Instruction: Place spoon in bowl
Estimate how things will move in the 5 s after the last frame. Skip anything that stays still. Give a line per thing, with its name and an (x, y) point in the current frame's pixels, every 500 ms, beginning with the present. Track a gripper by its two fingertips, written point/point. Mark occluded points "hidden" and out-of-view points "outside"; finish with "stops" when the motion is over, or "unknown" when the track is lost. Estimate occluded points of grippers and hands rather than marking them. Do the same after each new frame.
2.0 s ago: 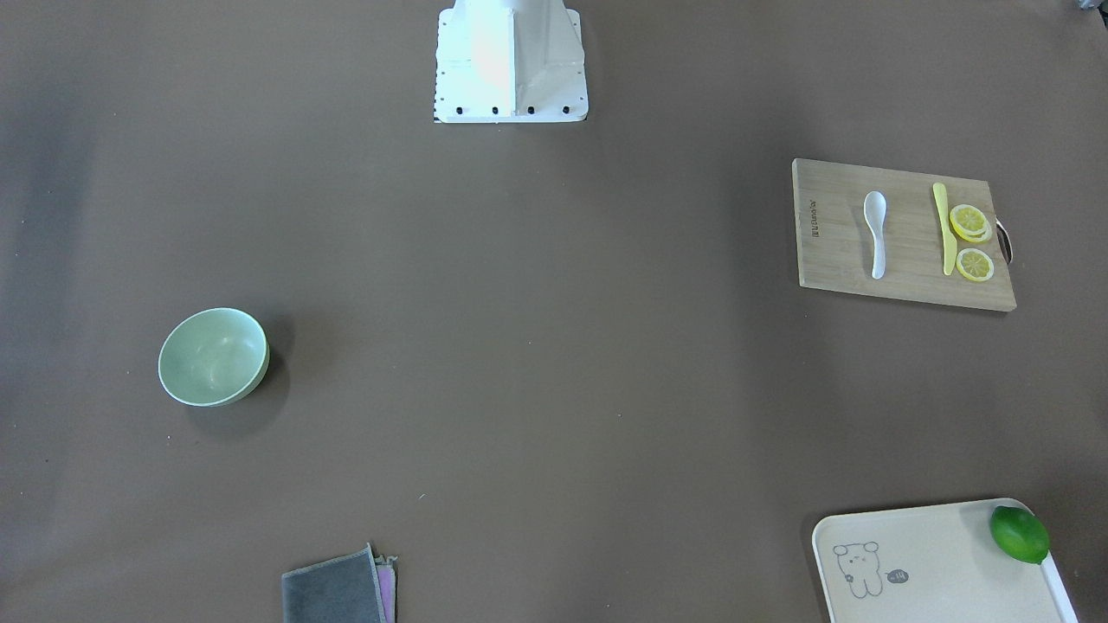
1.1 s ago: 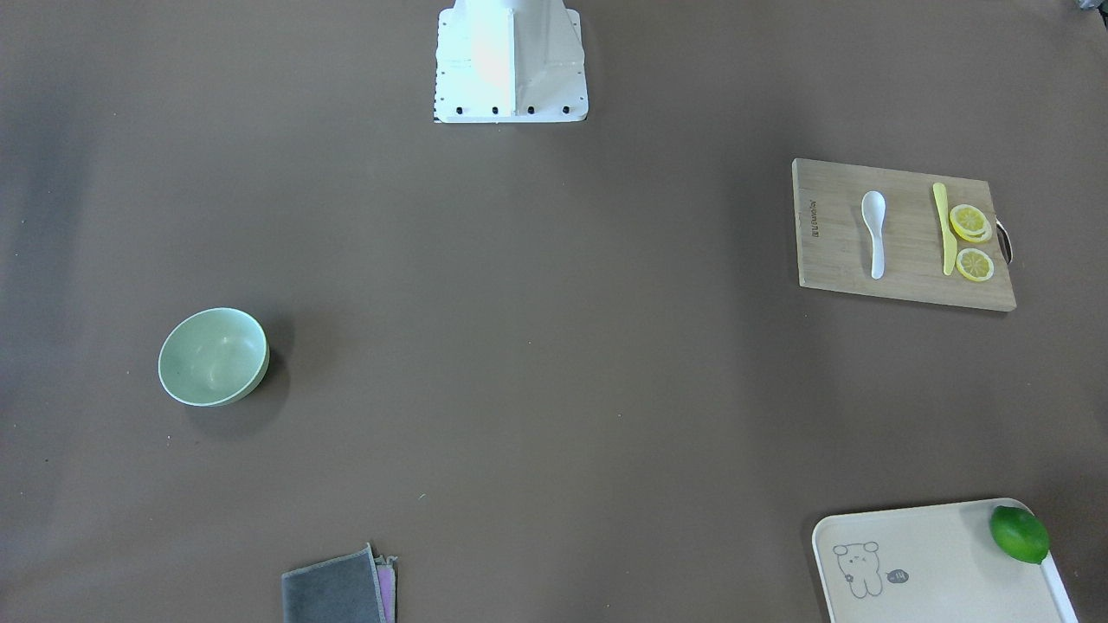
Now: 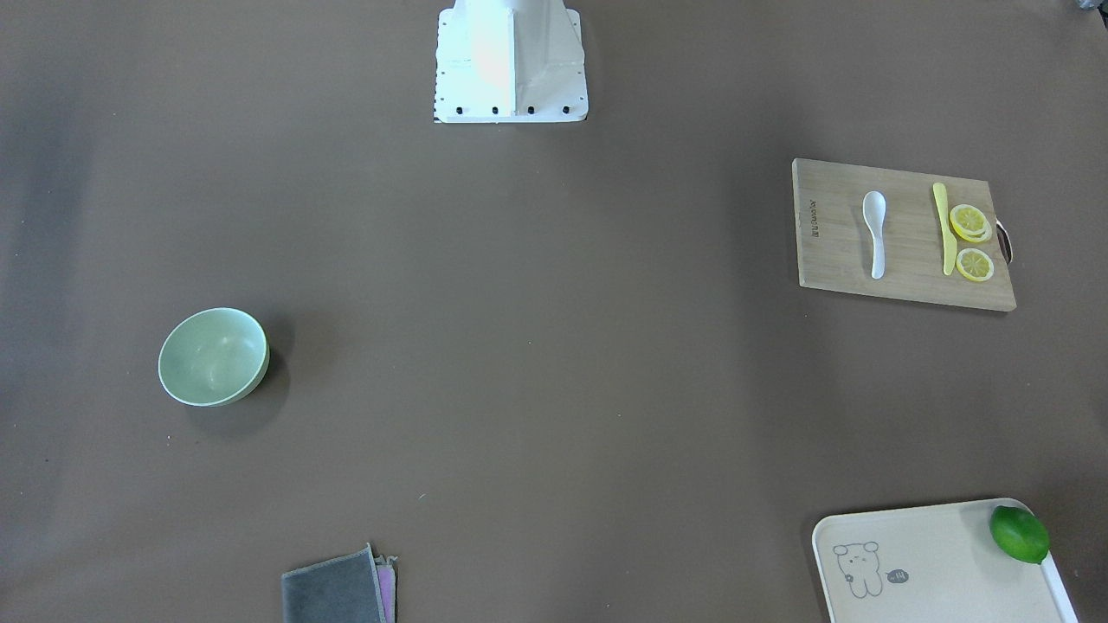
light green bowl: (213, 356) (213, 356) (213, 356) (213, 356) (213, 356) (213, 356) (213, 356) (213, 356) (280, 342) (368, 322) (445, 309)
robot's left gripper: outside outside outside outside/(1090, 239) (1082, 293)/(1009, 276) (1070, 296)/(999, 280) (1069, 297)/(999, 281) (1068, 299)/(997, 283) (1066, 294)/(996, 279) (1066, 294)/(996, 279) (1055, 300)/(986, 283)
robot's right gripper: outside outside outside outside (66, 295)/outside (180, 333)/(110, 358) (194, 362)/(132, 383) (197, 371)/(167, 380) (214, 366)/(211, 367) (334, 340)/(331, 341) (437, 319)/(435, 319)

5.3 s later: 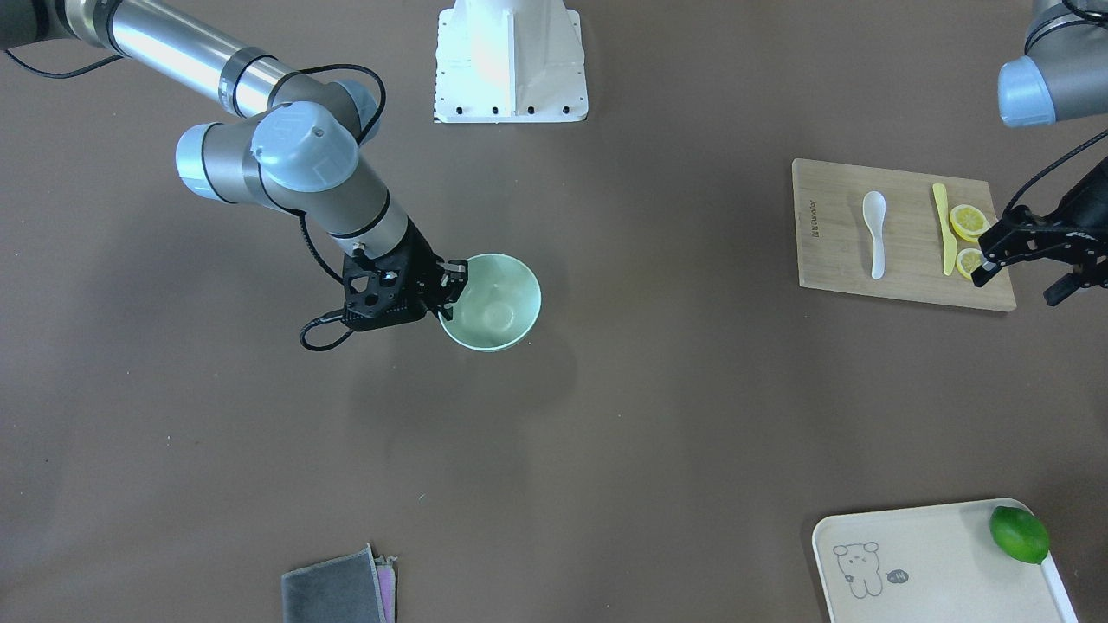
light green bowl: (490, 301) (505, 305) (520, 309) (536, 313) stops
white spoon: (876, 232) (876, 232) (876, 232) (876, 232) (874, 233) (872, 233) (850, 237) (802, 243) (754, 250) (699, 264) (630, 289)
robot's left gripper: (1013, 300)/(948, 282) (922, 298)/(863, 279) (905, 290)/(848, 271) (924, 262)/(870, 248) (915, 251)/(862, 244) (891, 247)/(847, 241) (871, 247)/(858, 245) (862, 244)/(852, 242) (804, 260)/(794, 257) (676, 279)/(666, 276) (573, 308)/(562, 305)
robot's right gripper: (464, 312)/(461, 313) (492, 317)/(489, 318) (501, 320)/(491, 321) (521, 310)/(463, 320) (503, 302)/(441, 314) (499, 304)/(437, 317) (498, 306)/(436, 318) (497, 307)/(435, 319) (485, 314)/(422, 326) (404, 330)/(340, 345) (293, 336)/(227, 356)

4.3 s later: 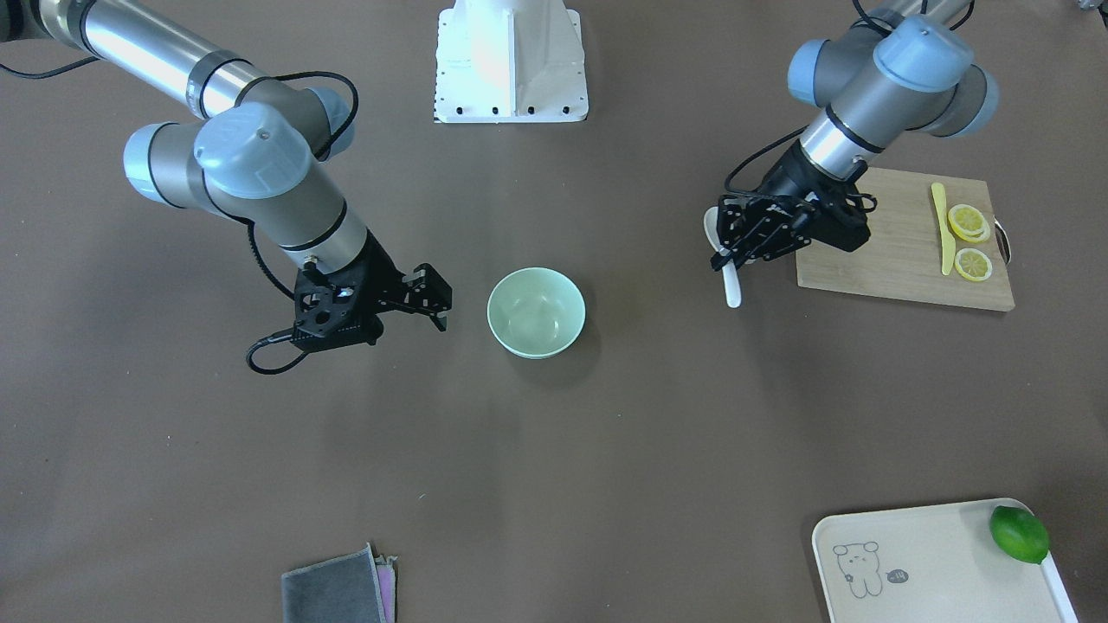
white spoon: (724, 254) (655, 280) (586, 305) (546, 327) (540, 337) stops
robot's left gripper: (726, 272)/(717, 269) (597, 297)/(587, 294) (557, 328)/(546, 326) (555, 324)/(527, 319) (613, 299)/(548, 287) (770, 279)/(695, 266) (987, 271)/(903, 257) outside/(1072, 240) outside outside outside
robot's right gripper: (442, 325)/(379, 339) (328, 335)/(263, 354) (267, 333)/(201, 355) (255, 333)/(189, 355) (183, 348)/(112, 371) (51, 347)/outside outside outside outside outside outside

